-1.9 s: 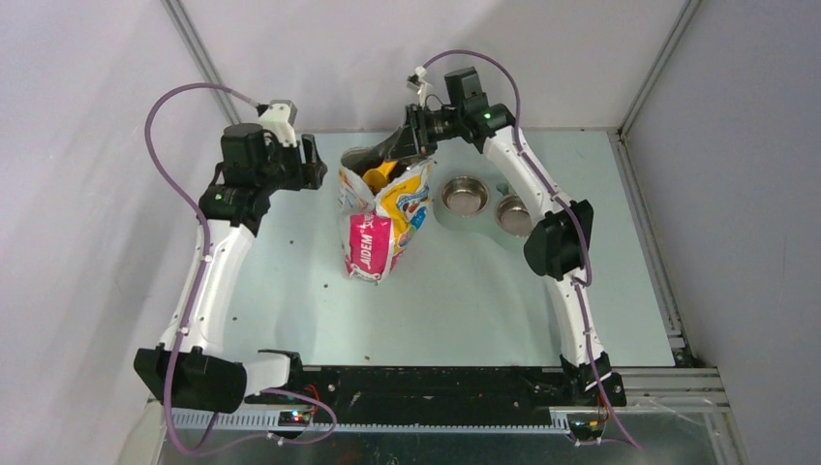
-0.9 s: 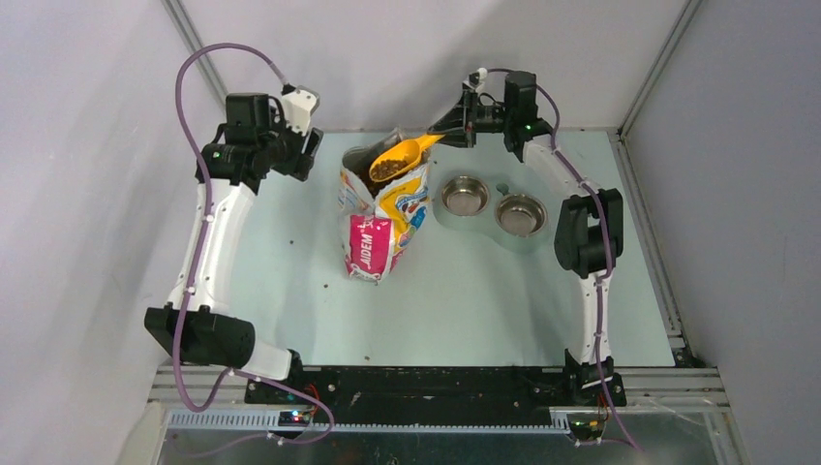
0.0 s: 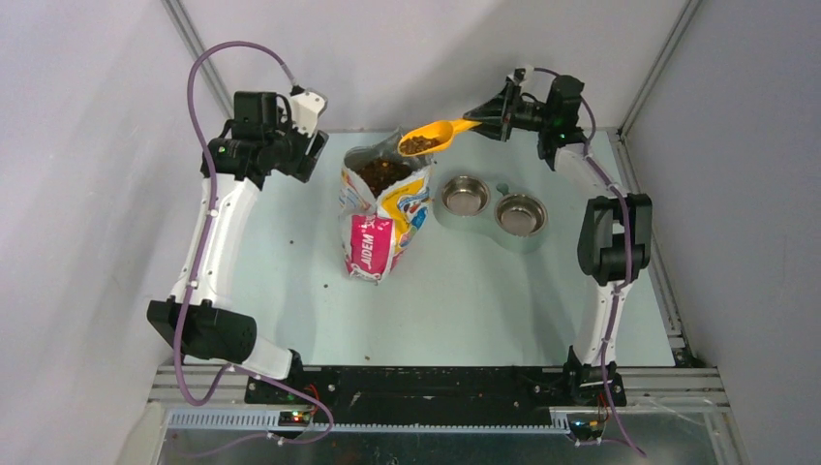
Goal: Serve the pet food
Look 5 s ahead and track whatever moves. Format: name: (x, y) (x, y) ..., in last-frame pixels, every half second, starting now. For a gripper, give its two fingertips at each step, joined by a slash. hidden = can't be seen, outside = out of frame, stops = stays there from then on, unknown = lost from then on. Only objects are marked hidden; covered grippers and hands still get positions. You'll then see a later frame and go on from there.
yellow plastic scoop: (434, 136) (461, 137) (486, 142) (496, 159) (491, 175) (486, 185) (485, 177) (495, 168) (494, 162) (449, 127) (401, 137)
robot's left gripper: (288, 150)/(314, 165) (292, 148)/(318, 163) (302, 150)/(327, 164) (303, 148)/(328, 162) (301, 148)/(327, 163) (303, 147)/(328, 161) (304, 146)/(330, 161) (309, 148)/(335, 161) (311, 146)/(337, 159) (314, 151)/(341, 160) (318, 168)/(344, 172)
robot's right gripper: (464, 118)/(463, 123) (486, 123)/(486, 129) (518, 130)/(517, 136) (529, 144)/(529, 149) (517, 165)/(519, 169) (503, 163)/(508, 166) (487, 161)/(494, 159) (492, 157)/(498, 153) (499, 146)/(506, 144) (495, 81)/(501, 80) (416, 119)/(420, 114)

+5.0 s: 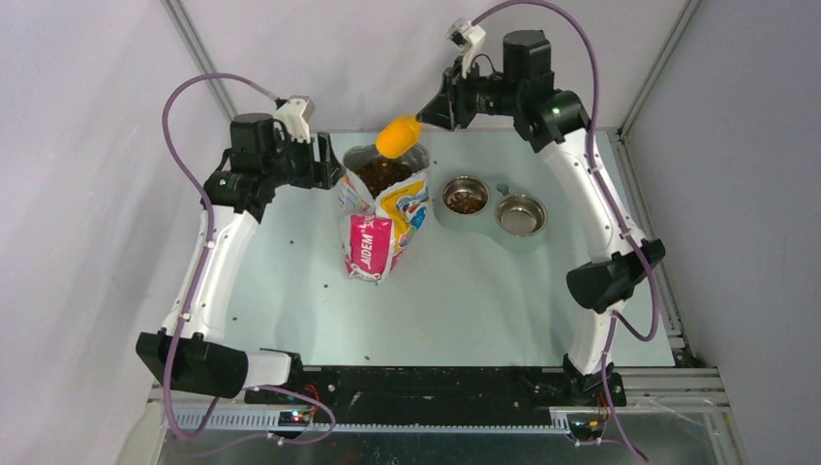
yellow plastic scoop: (402, 134) (394, 168) (388, 181) (387, 184) (386, 184) (387, 179) (389, 170) (393, 158) (402, 148) (407, 144) (416, 137)
robot's left gripper: (318, 166)/(344, 170) (297, 166)/(326, 170) (296, 174)/(325, 178) (293, 174)/(322, 177) (297, 175)/(326, 178) (295, 172)/(324, 175) (286, 158)/(316, 166) (287, 154)/(315, 165) (283, 159)/(311, 173) (276, 164)/(303, 182) (273, 168)/(298, 188)
robot's right gripper: (419, 115)/(423, 111) (392, 163)/(397, 158) (386, 171)/(391, 167) (384, 187)/(389, 182) (389, 185)/(393, 183) (392, 173)/(395, 173) (398, 154)/(401, 156) (413, 135)/(417, 137) (430, 128)/(432, 132) (433, 131)/(434, 136) (447, 122)/(447, 128)

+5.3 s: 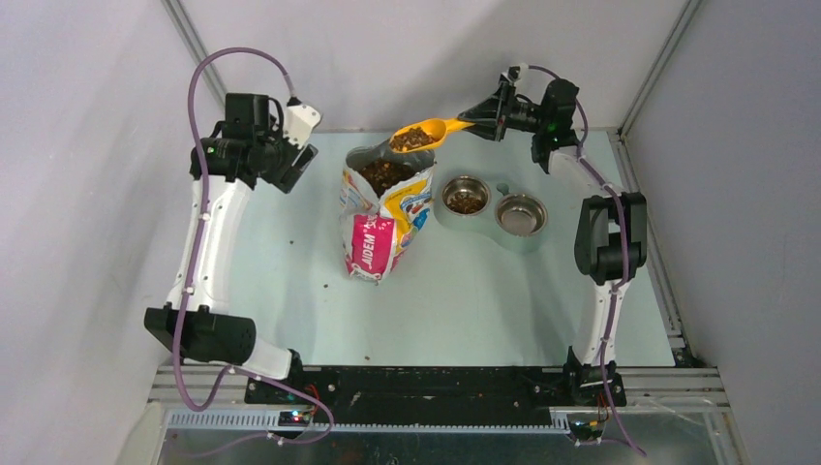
yellow plastic scoop: (425, 134) (464, 130) (498, 132) (533, 142) (557, 160) (560, 180) (555, 203) (545, 207) (533, 203) (536, 204) (528, 204)
robot's left gripper: (268, 158)/(294, 177) (273, 148)/(298, 167) (282, 146)/(305, 165) (285, 145)/(308, 164) (286, 145)/(308, 164) (285, 146)/(308, 164) (285, 151)/(308, 169) (290, 156)/(314, 172) (305, 137)/(332, 152) (310, 118)/(338, 134) (318, 120)/(345, 136)
robot's right gripper: (458, 118)/(457, 123) (496, 119)/(495, 124) (533, 123)/(531, 128) (566, 139)/(564, 144) (594, 156)/(592, 161) (596, 176)/(595, 181) (587, 199)/(588, 203) (569, 197)/(573, 200) (541, 188)/(547, 186) (529, 197)/(534, 191) (523, 192)/(528, 187)

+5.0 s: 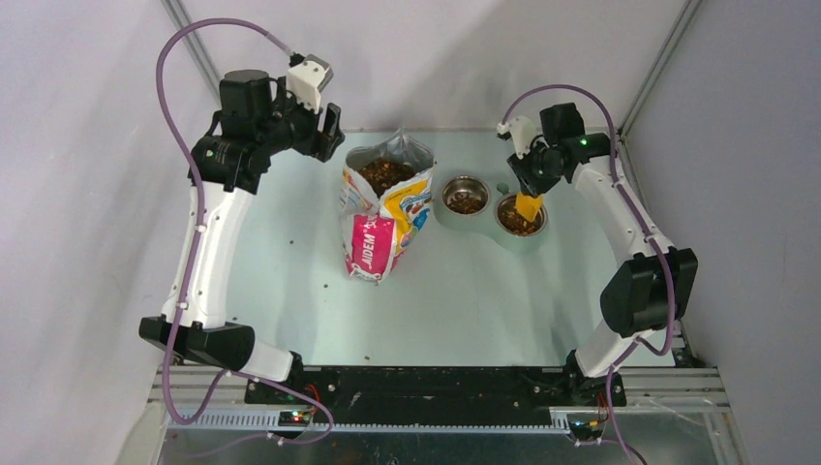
yellow plastic scoop: (529, 203) (526, 209) (520, 189) (467, 127) (402, 131) (393, 158) (396, 171) (390, 182) (388, 185) (383, 181) (382, 171)
robot's left gripper: (317, 119)/(344, 136) (318, 120)/(345, 136) (321, 121)/(348, 137) (343, 137)/(367, 143) (330, 139)/(358, 144) (291, 140)/(323, 141) (295, 141)/(326, 143) (298, 145)/(328, 147) (300, 145)/(329, 147) (300, 145)/(329, 147) (285, 146)/(316, 155)
robot's right gripper: (524, 191)/(529, 186) (520, 198)/(526, 194) (523, 181)/(529, 177) (496, 121)/(502, 117) (408, 116)/(413, 111) (401, 152)/(406, 146) (399, 165)/(405, 160) (388, 183)/(393, 177) (388, 184)/(392, 180) (384, 178)/(387, 175) (396, 153)/(398, 153)

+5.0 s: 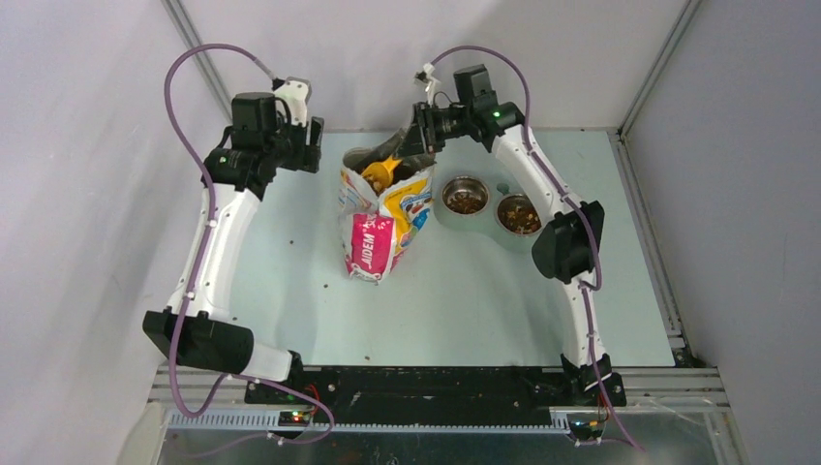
yellow plastic scoop: (382, 172) (384, 158) (395, 156) (406, 149) (418, 142) (444, 133) (472, 129) (488, 141) (492, 167) (486, 176) (477, 176)
robot's left gripper: (288, 146)/(319, 154) (271, 144)/(303, 156) (269, 147)/(301, 160) (271, 150)/(301, 166) (271, 152)/(301, 167) (278, 141)/(308, 157) (283, 140)/(312, 156) (286, 143)/(314, 158) (290, 146)/(318, 161) (296, 151)/(324, 165) (303, 139)/(331, 152)
robot's right gripper: (394, 157)/(397, 157) (406, 137)/(408, 139) (423, 135)/(425, 139) (435, 132)/(436, 137) (447, 124)/(447, 129) (476, 116)/(475, 121) (503, 117)/(502, 122) (520, 129)/(519, 134) (517, 153)/(519, 158) (502, 161)/(506, 163) (482, 164)/(488, 162)

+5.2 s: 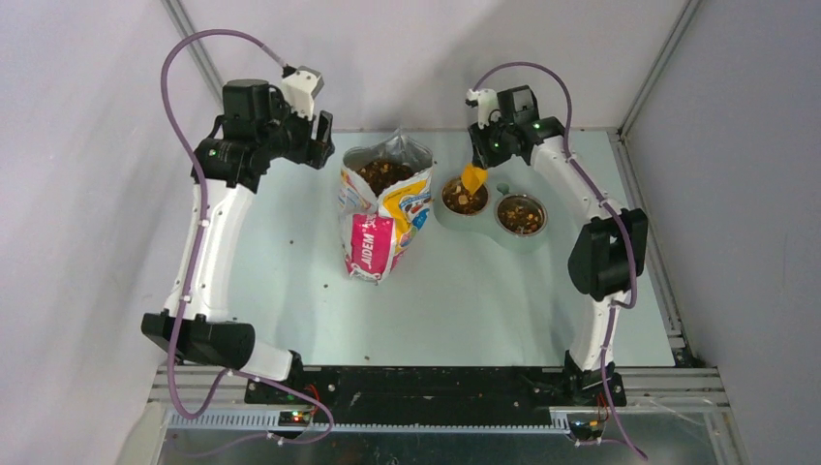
yellow plastic scoop: (475, 176) (478, 168) (465, 179) (467, 184) (475, 180) (464, 151) (442, 104) (412, 153) (403, 170) (398, 178) (393, 184)
robot's left gripper: (306, 136)/(334, 148) (323, 128)/(350, 141) (328, 130)/(354, 144) (329, 130)/(356, 144) (330, 130)/(357, 146) (330, 137)/(356, 152) (323, 148)/(350, 164) (311, 162)/(340, 179) (294, 170)/(325, 184) (297, 174)/(328, 188) (301, 175)/(330, 187)
robot's right gripper: (476, 163)/(482, 159) (479, 157)/(484, 153) (465, 166)/(471, 162) (467, 170)/(473, 167) (475, 170)/(481, 166) (473, 135)/(479, 131) (452, 97)/(458, 91) (419, 143)/(424, 138) (400, 166)/(405, 161) (398, 173)/(404, 169) (392, 187)/(397, 182)

